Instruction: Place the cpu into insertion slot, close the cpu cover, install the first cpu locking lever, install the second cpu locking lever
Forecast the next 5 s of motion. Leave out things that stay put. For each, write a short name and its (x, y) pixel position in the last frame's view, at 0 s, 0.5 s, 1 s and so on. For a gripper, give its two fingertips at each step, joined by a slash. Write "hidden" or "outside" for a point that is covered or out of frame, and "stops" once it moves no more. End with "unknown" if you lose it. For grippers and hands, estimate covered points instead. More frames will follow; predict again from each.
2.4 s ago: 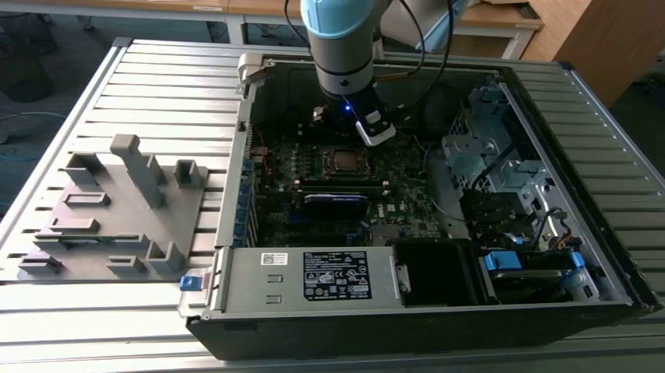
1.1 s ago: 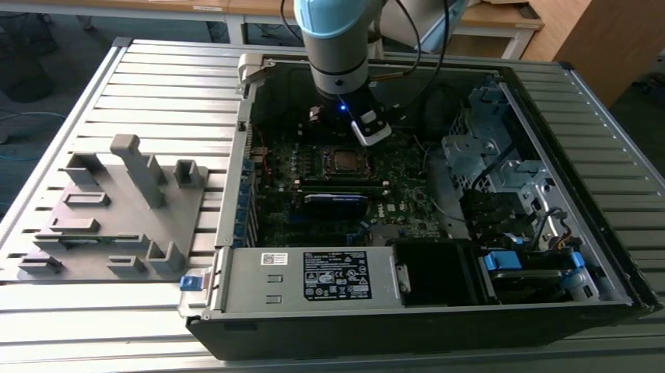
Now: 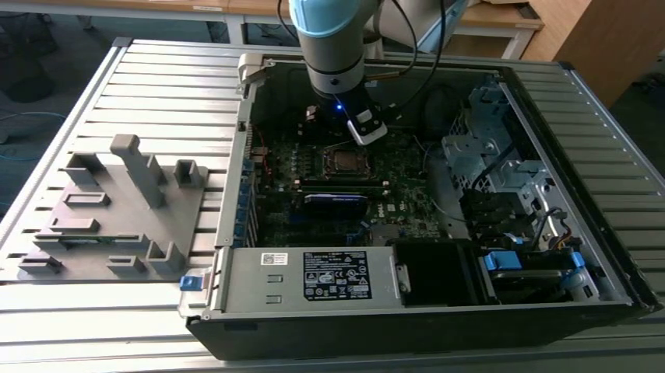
gripper: (348, 140)/(348, 140) (349, 140)/(348, 140) (349, 135)/(349, 135) (347, 135)/(347, 135) (343, 134)/(343, 134) (343, 130)/(343, 130) (343, 127)/(343, 127) (344, 127)/(344, 127) (347, 127)/(347, 127) stops

